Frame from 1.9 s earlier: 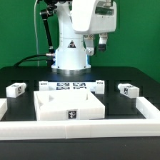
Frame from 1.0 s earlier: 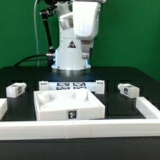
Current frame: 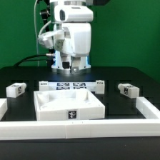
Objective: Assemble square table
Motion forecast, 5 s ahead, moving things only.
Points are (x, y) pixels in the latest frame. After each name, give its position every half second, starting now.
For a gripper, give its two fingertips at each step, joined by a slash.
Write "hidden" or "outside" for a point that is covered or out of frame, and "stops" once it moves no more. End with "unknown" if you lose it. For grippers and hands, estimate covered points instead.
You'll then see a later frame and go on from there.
white square tabletop: (68, 105) (68, 105) (68, 105) (68, 105) (68, 105) (67, 105) (67, 105) (90, 106) (111, 109) (117, 111) (117, 111)
gripper: (73, 74)/(66, 70) (71, 77)/(66, 72) (68, 91)/(63, 84) (67, 100)/(63, 91) (67, 100)/(65, 94) (66, 97)/(66, 96) (68, 97)/(67, 96) (93, 98)/(93, 97) (111, 102)/(111, 101) (113, 104)/(112, 103) (114, 108)/(110, 100)

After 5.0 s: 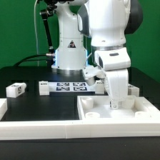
gripper: (114, 108)/(110, 100) (111, 90)/(109, 84) (114, 87)/(114, 81) (117, 86)/(127, 81) (119, 86)/(136, 81) (130, 85)/(148, 81) (132, 85)/(149, 81) (128, 88)/(144, 84) (127, 87)/(143, 82) (126, 87)/(143, 81) (124, 88)/(141, 82)

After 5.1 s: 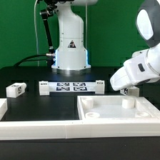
white table leg: (129, 90) (129, 90) (129, 90) (126, 85) (122, 80) (119, 75) (117, 74) (113, 70) (114, 62) (123, 68) (131, 73)
gripper: (125, 88)/(142, 83) (126, 92)/(143, 87) (126, 93)/(143, 88) (131, 92)/(138, 89) (128, 89)/(136, 86) (118, 76)/(126, 72) (115, 73)/(123, 70) (111, 70)/(120, 67) (111, 58)/(120, 55) (108, 62)/(118, 60) (112, 65)/(122, 64)

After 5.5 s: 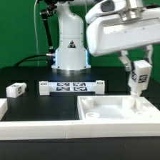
white table leg: (140, 78) (140, 83) (142, 88) (146, 89) (145, 94) (145, 96) (146, 98) stops
gripper: (136, 70)/(147, 68) (135, 73)/(146, 71) (138, 79)/(149, 76) (140, 79)/(152, 77) (138, 84)/(150, 81) (138, 87)/(150, 85) (139, 90)/(151, 88) (139, 89)/(150, 88) (133, 92)/(156, 88) (129, 89)/(154, 86) (132, 85)/(157, 80)

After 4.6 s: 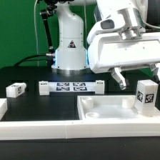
white table leg: (146, 99) (146, 99) (146, 99) (146, 99) (146, 99) (146, 99) (145, 99) (145, 99) (144, 98) (142, 98) (143, 98)
gripper: (129, 87)/(155, 84) (134, 86)/(159, 81) (133, 89)/(158, 81) (135, 89)/outside (137, 89)/outside (136, 90)/outside (135, 90)/(156, 86) (139, 89)/(151, 87) (137, 89)/(151, 87) (136, 88)/(149, 88) (138, 87)/(148, 88)

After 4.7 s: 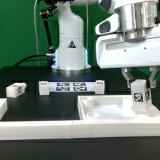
white table leg: (142, 98) (143, 98) (145, 99) (147, 99) (147, 100) (147, 100) (147, 100) (146, 100) (144, 100) (143, 99) (143, 99)
gripper: (137, 88)/(149, 88) (140, 87)/(149, 88) (136, 88)/(156, 89) (131, 89)/outside (133, 91)/outside (134, 91)/outside (136, 90)/outside (143, 89)/(155, 87) (138, 88)/(153, 87) (137, 88)/(150, 88) (138, 87)/(148, 88)

